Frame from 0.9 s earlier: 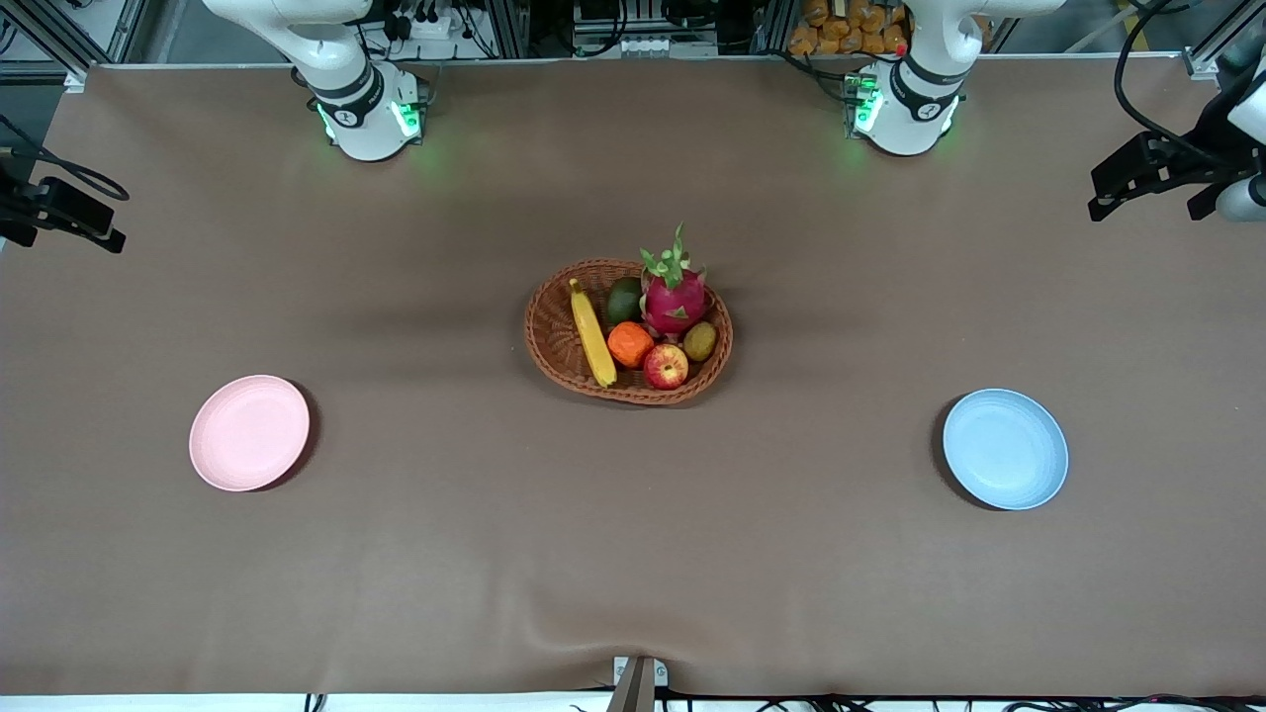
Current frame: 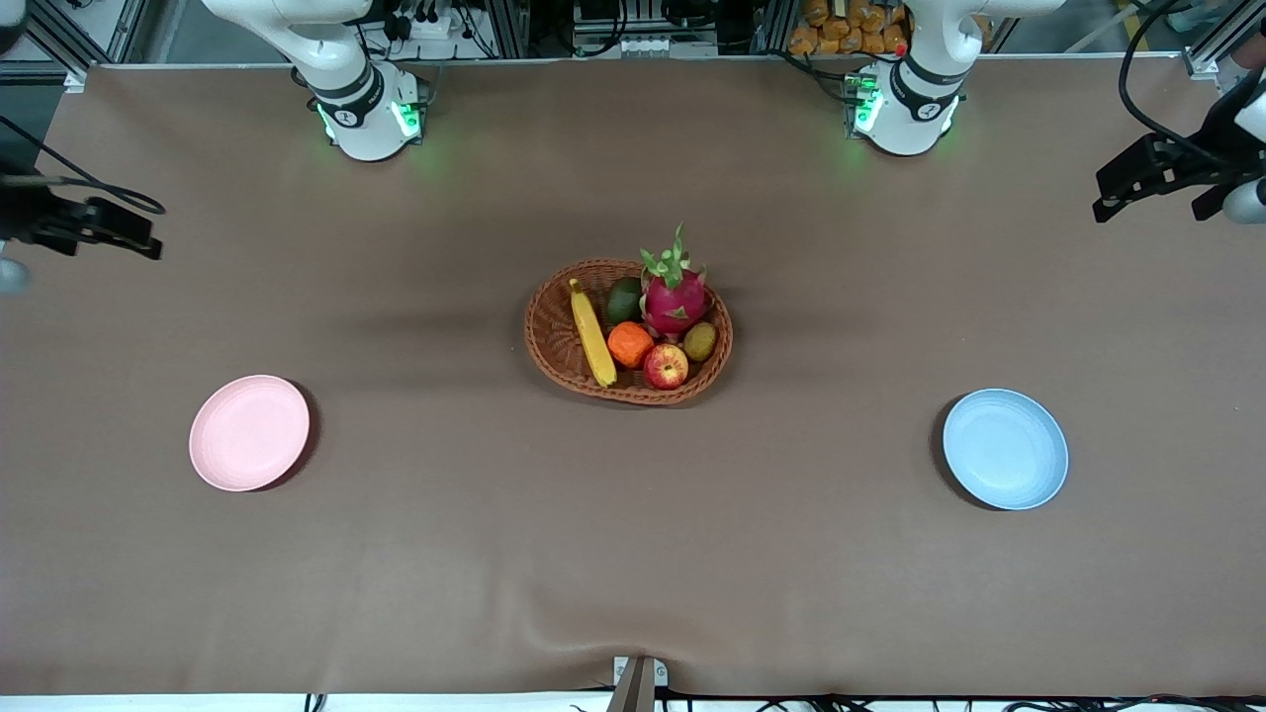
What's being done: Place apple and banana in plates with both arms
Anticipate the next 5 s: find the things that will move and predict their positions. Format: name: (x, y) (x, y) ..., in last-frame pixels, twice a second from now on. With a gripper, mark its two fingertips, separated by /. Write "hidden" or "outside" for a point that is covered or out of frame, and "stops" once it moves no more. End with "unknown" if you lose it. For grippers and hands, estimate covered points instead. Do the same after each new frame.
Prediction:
yellow banana: (591, 334) (591, 334) (591, 334) (591, 334) (591, 334) (591, 334) (591, 334) (591, 334) (589, 336) (564, 347) (496, 369)
red apple: (665, 366) (665, 366) (665, 366) (665, 366) (665, 366) (665, 366) (665, 366) (665, 366) (666, 365) (711, 361) (818, 365)
robot's left gripper: (1099, 216)/(1191, 212) (1003, 227)/(1087, 222) (824, 309)/(891, 291) (723, 332)/(781, 316) (690, 353)/(744, 338) (669, 363)/(721, 349) (658, 370)/(705, 355) (643, 377)/(687, 363) (643, 373)/(680, 361) (673, 371)/(716, 357) (809, 366)/(856, 346)
robot's right gripper: (80, 249)/(158, 252) (235, 283)/(301, 275) (385, 300)/(444, 282) (480, 311)/(534, 291) (512, 321)/(563, 304) (548, 300)/(598, 287) (551, 306)/(601, 297) (568, 304)/(597, 299) (574, 303)/(592, 301) (551, 303)/(571, 301) (501, 320)/(522, 321)

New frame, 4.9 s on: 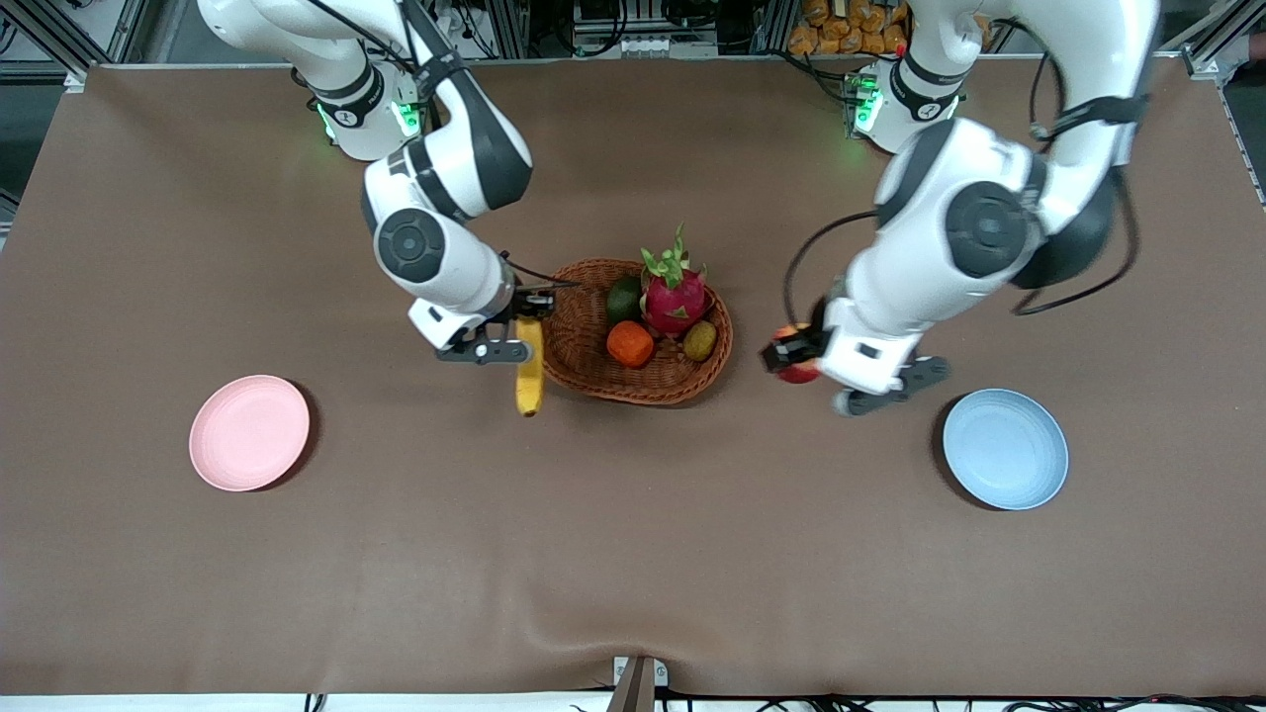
yellow banana: (528, 362) (416, 386) (304, 410) (221, 427) stops
red apple: (797, 356) (870, 388) (942, 420) (997, 444) (1004, 448) stops
robot's left gripper: (771, 365)/(817, 346) (899, 383)/(950, 366) (962, 423)/(1010, 414) (974, 452)/(1019, 449) (986, 461)/(1039, 461) (1015, 436)/(1085, 437) (1063, 337)/(1145, 334) (1075, 262)/(1156, 257) (1069, 212)/(1149, 208) (1090, 198)/(1175, 196) (1101, 198)/(1187, 195)
robot's right gripper: (519, 313)/(540, 313) (422, 334)/(445, 336) (267, 343)/(292, 348) (208, 373)/(231, 378) (211, 384)/(247, 391) (188, 393)/(251, 404) (170, 362)/(240, 372) (136, 312)/(209, 315) (116, 288)/(191, 291) (97, 251)/(174, 254) (64, 225)/(146, 230)

